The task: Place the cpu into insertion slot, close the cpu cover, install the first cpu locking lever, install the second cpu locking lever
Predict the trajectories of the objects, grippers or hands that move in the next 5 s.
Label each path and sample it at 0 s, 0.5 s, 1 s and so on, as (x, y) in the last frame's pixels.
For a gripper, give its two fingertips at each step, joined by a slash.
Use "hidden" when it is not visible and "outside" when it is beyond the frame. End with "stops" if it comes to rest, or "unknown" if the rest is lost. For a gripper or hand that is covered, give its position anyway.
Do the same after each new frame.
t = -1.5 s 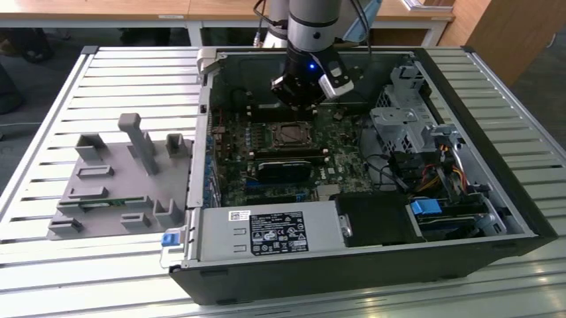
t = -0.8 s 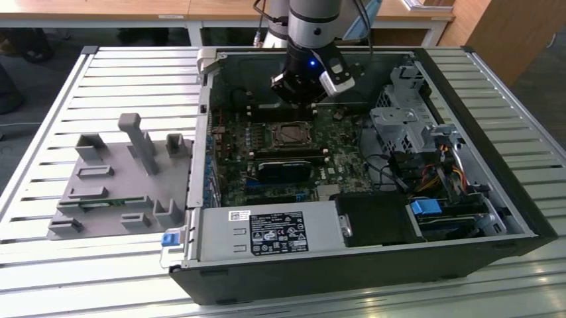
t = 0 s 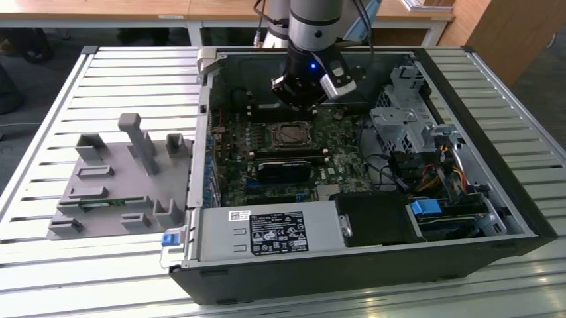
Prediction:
gripper: (303, 129)/(303, 129) (304, 131)/(304, 131) (304, 129)/(304, 129) (304, 126)/(304, 126) (305, 129)/(305, 129) (305, 132)/(305, 132) (304, 131)/(304, 131) (305, 134)/(305, 134) (305, 136)/(305, 136) (306, 139)/(306, 140) (306, 142)/(306, 142)

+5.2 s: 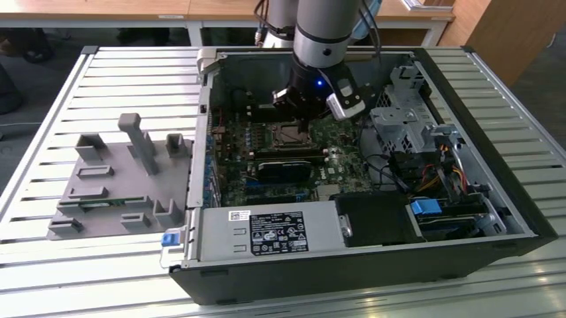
gripper: (306, 143)/(306, 143) (307, 147)/(307, 147) (307, 149)/(307, 149) (303, 151)/(303, 151) (299, 152)/(299, 152) (294, 153)/(294, 153) (292, 156)/(292, 156) (291, 157)/(291, 157) (289, 159)/(288, 159) stops

